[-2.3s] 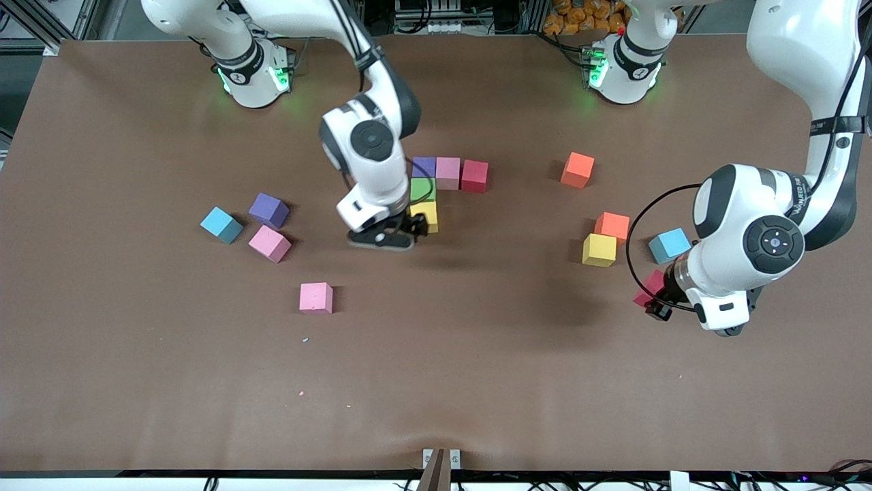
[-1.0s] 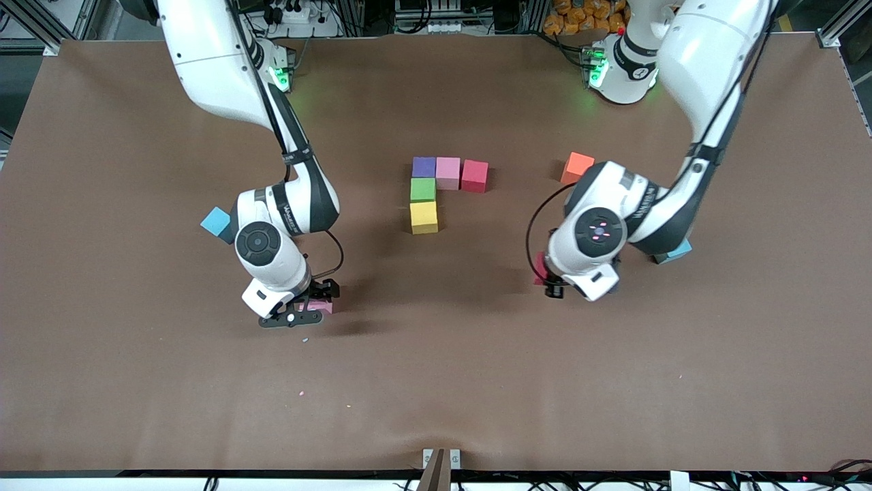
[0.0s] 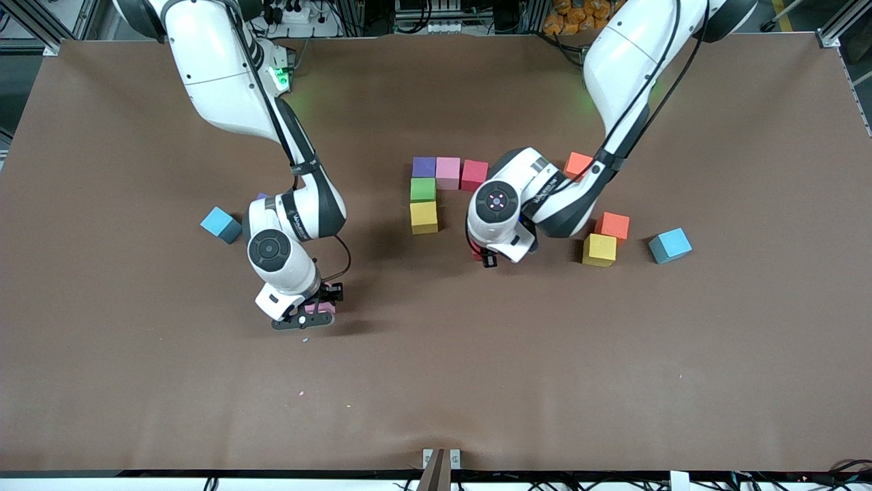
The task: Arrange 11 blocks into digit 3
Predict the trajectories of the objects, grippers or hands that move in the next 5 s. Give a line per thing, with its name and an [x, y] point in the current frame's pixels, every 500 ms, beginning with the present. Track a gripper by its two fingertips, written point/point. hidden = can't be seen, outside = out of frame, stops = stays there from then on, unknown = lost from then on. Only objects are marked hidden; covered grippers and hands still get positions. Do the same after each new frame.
pink block: [319, 301] [342, 294] [362, 280] [366, 276] [365, 274] [367, 271] [368, 271] [369, 270] [371, 269] stops
red block: [485, 248] [470, 240] [462, 235] [458, 230] [456, 228] [454, 224] [452, 222] stops
robot's left gripper: [486, 256]/[482, 233] [469, 247]/[465, 226] [464, 244]/[460, 223] [461, 239]/[457, 218] [457, 237]/[454, 216] [456, 232]/[454, 212] [452, 229]/[450, 209] stops
robot's right gripper: [310, 305]/[332, 302] [331, 299]/[354, 294] [353, 287]/[377, 281] [354, 281]/[379, 273] [353, 278]/[378, 270] [354, 277]/[379, 269] [356, 275]/[381, 267] stops

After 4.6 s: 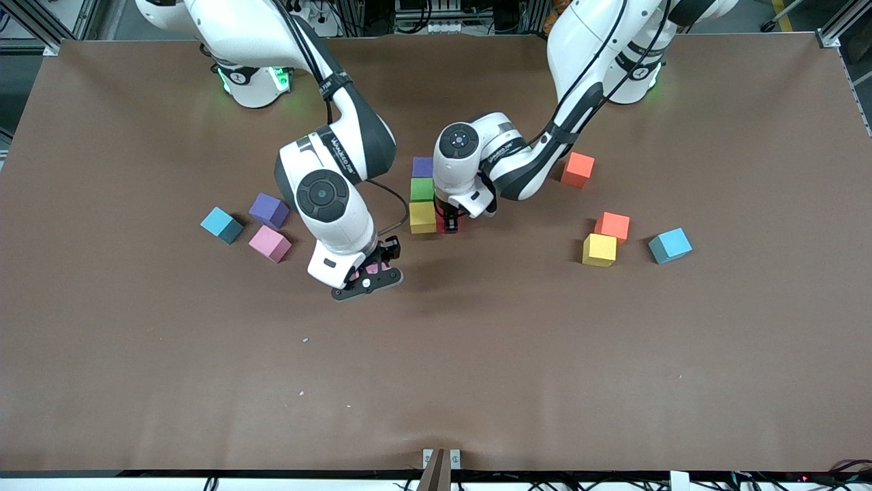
pink block: [375, 266] [375, 266] [379, 264] [398, 257] [414, 251] [423, 247] [428, 244] stops
robot's left gripper: [449, 228]/[447, 208] [449, 231]/[447, 204] [448, 232]/[446, 200] [465, 224]/[464, 192] [524, 243]/[524, 207] [589, 260]/[589, 222] [613, 266]/[612, 229] [600, 268]/[598, 232] [593, 265]/[592, 230] stops
robot's right gripper: [360, 271]/[385, 263] [360, 271]/[385, 263] [364, 268]/[389, 262] [382, 265]/[407, 261] [399, 259]/[422, 256] [408, 259]/[430, 257] [414, 252]/[435, 250] stops

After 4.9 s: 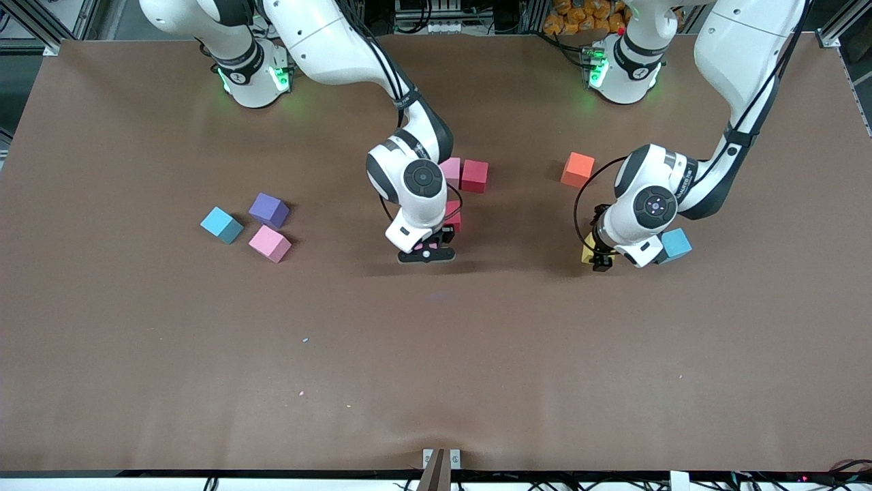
yellow block: [598, 248] [598, 248] [598, 249] [598, 249] [590, 250] [563, 252] [532, 242] [501, 232] [490, 228] [482, 225] [474, 222]
robot's left gripper: [594, 261]/[594, 226] [602, 263]/[603, 229] [606, 266]/[606, 232] [602, 265]/[602, 232] [596, 262]/[598, 241] [563, 264]/[565, 244] [522, 252]/[521, 233] [500, 241]/[499, 222] [487, 233]/[486, 214] [482, 228]/[482, 209] [475, 229]/[474, 211]
robot's right gripper: [413, 247]/[434, 245] [405, 244]/[438, 242] [393, 257]/[431, 256] [333, 265]/[371, 272] [279, 258]/[313, 273] [242, 253]/[273, 270] [252, 240]/[282, 256] [251, 235]/[281, 251] [246, 232]/[276, 247] [262, 227]/[288, 244] [266, 238]/[293, 254]

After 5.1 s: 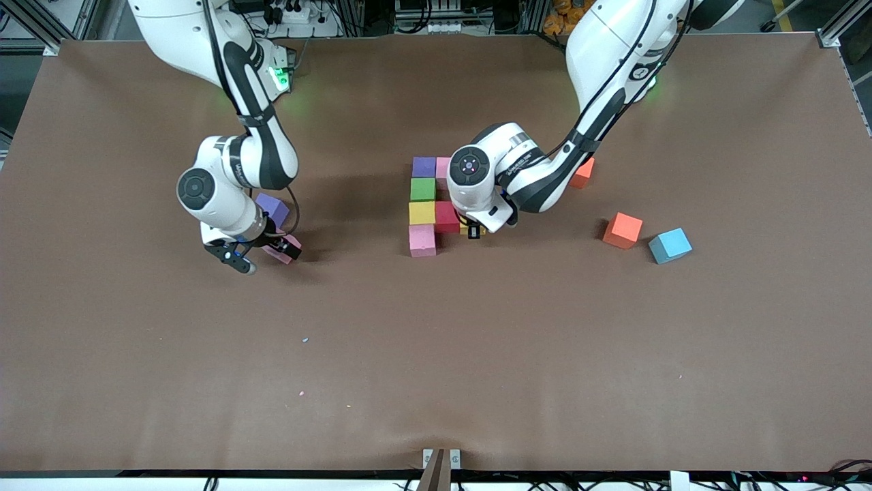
pink block: [282, 245] [284, 247] [286, 248] [295, 252] [330, 261] [379, 272] [407, 273] [419, 270] [427, 266] stops
robot's left gripper: [475, 230]/[474, 211] [475, 230]/[474, 211] [476, 239]/[474, 206] [477, 244]/[474, 210] [500, 252]/[497, 216] [564, 282]/[562, 243] [622, 300]/[627, 261] [637, 310]/[655, 274] [651, 303]/[684, 276] [650, 279]/[693, 265] [628, 248]/[674, 239]
robot's right gripper: [268, 238]/[295, 254] [277, 239]/[305, 253] [274, 241]/[304, 253] [281, 247]/[301, 254] [320, 258]/[344, 259] [370, 273]/[394, 269] [392, 278]/[416, 271] [408, 276]/[431, 270] [415, 270]/[438, 265] stops

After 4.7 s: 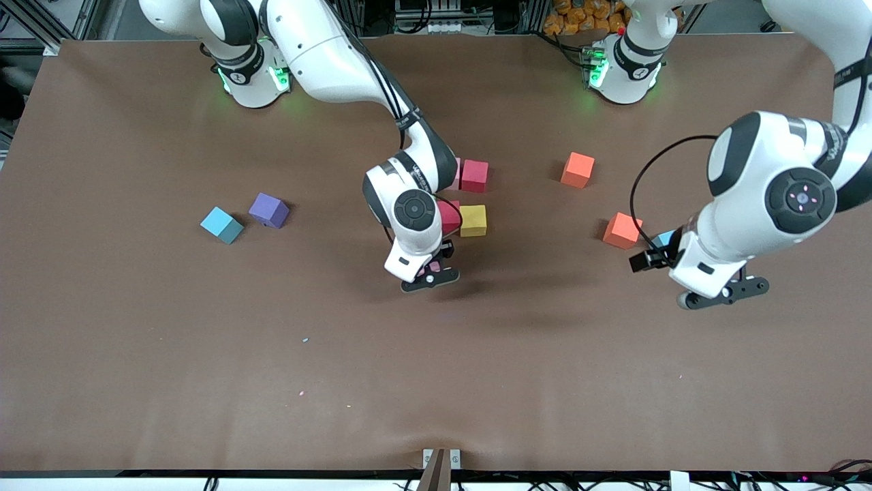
orange block: [623, 230] [623, 230] [623, 230] [623, 230] [623, 230] [623, 230] [623, 230] [624, 231] [627, 232] [628, 249] [614, 256]
robot's left gripper: [640, 268]/[684, 257] [622, 238]/[667, 231] [610, 220]/[652, 220] [607, 218]/[645, 224] [610, 217]/[646, 226] [610, 219]/[646, 230] [615, 221]/[651, 232] [609, 225]/[643, 236] [614, 227]/[640, 235] [619, 241]/[642, 248] [601, 251]/[624, 260]
robot's right gripper: [413, 266]/[436, 261] [411, 267]/[434, 263] [411, 267]/[435, 264] [410, 266]/[433, 264] [410, 266]/[433, 264] [410, 265]/[432, 263] [403, 263]/[438, 259] [396, 271]/[434, 268] [353, 276]/[392, 278] [294, 289]/[333, 298] [271, 294]/[311, 301]

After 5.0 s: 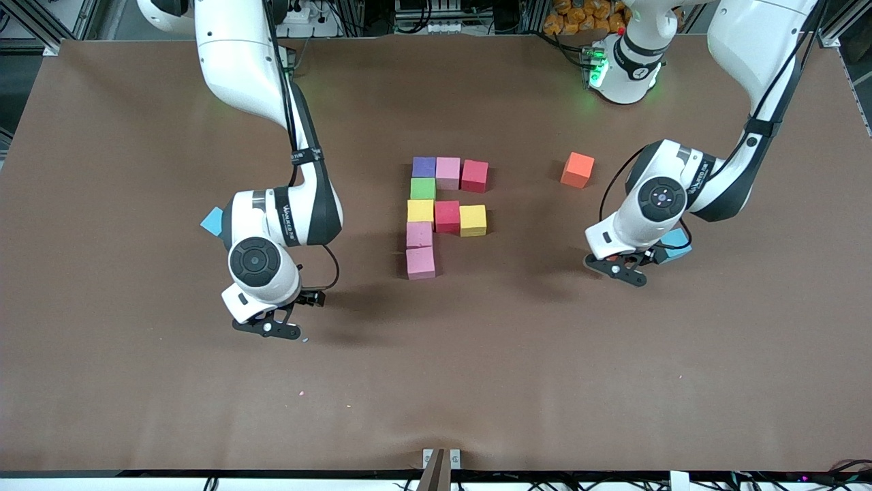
orange block: [614, 256] [596, 263] [580, 268] [569, 270] [538, 271] [492, 266] [485, 262] [479, 265] [472, 266] [465, 263] [458, 262]
robot's left gripper: [601, 251]/[624, 260] [584, 259]/[607, 270] [567, 262]/[589, 273] [559, 267]/[581, 279] [526, 266]/[546, 281] [491, 252]/[504, 270] [484, 247]/[492, 268] [480, 252]/[484, 274] [473, 253]/[475, 275] [465, 251]/[466, 273] [459, 252]/[460, 273]
robot's right gripper: [271, 294]/[311, 301] [289, 291]/[329, 286] [317, 281]/[356, 272] [331, 267]/[369, 256] [268, 278]/[312, 273] [220, 283]/[264, 282] [228, 259]/[266, 262] [236, 226]/[270, 230] [236, 213]/[268, 222] [244, 209]/[274, 221] [257, 205]/[285, 217]

